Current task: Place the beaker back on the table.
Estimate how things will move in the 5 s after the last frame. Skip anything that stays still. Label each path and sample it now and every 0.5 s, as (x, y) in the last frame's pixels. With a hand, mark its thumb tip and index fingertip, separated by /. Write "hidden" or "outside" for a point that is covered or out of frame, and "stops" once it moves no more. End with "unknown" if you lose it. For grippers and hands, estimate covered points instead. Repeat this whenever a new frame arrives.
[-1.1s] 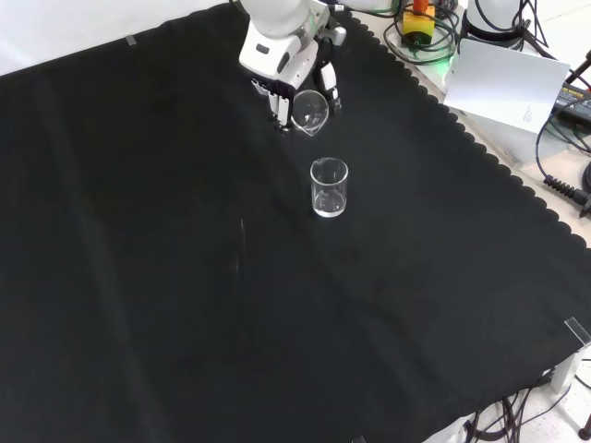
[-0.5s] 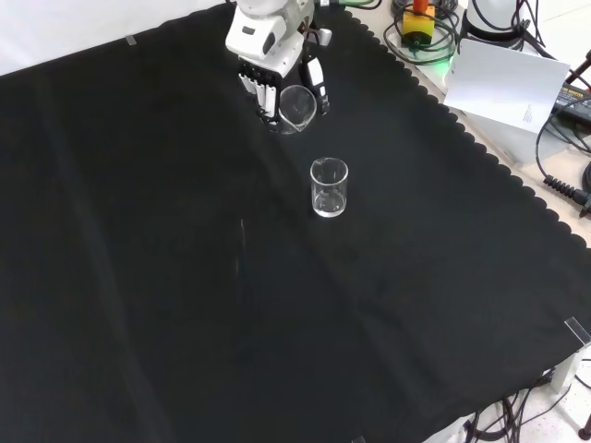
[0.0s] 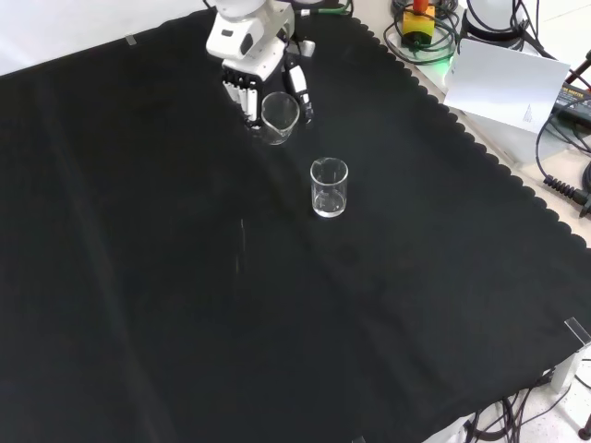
clear glass beaker: (278, 118) (255, 132) (247, 144) (238, 156) (235, 162) (232, 166) (232, 170) stops
white five-fingered robot hand: (307, 120)/(257, 131) (284, 130)/(233, 141) (275, 141)/(225, 153) (267, 152)/(218, 164) (263, 158)/(215, 170) (260, 162)/(212, 174) (259, 167)/(211, 178) (258, 168)/(210, 179) (255, 166)/(206, 176) (257, 162)/(203, 174) (259, 158)/(199, 171)

